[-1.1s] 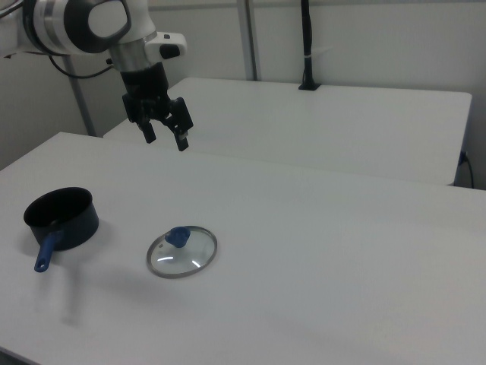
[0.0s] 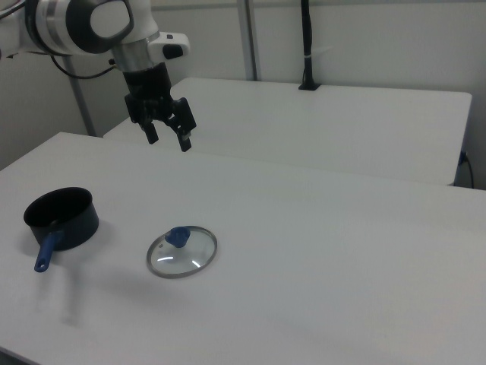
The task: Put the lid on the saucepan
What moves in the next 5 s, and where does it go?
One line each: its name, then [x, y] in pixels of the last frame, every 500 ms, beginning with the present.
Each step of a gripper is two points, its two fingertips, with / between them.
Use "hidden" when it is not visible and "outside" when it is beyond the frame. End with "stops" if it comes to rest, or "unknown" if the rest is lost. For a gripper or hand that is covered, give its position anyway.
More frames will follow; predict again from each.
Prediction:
glass lid with blue knob: [181, 250] [181, 250] [181, 250] [181, 250] [181, 250] [181, 250] [182, 250] [184, 251] [152, 229] [103, 197] [71, 183]
gripper: [187, 149]/[157, 142] [188, 149]/[158, 143] [189, 155]/[158, 148] [194, 174]/[163, 167] [193, 206]/[163, 199] [187, 230]/[158, 225] [190, 238]/[164, 233] [192, 245]/[173, 241] [183, 217]/[164, 213] [105, 178]/[87, 176] [70, 183]/[52, 182]

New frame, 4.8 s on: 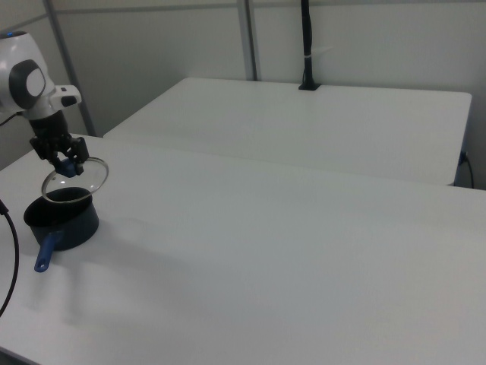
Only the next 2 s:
glass lid with blue knob: [74, 179] [67, 189] [60, 199] stops
gripper: [82, 174]/[63, 172] [62, 191]/[45, 189] [64, 196]/[46, 195] [70, 186]/[43, 184] [136, 161]/[108, 156]

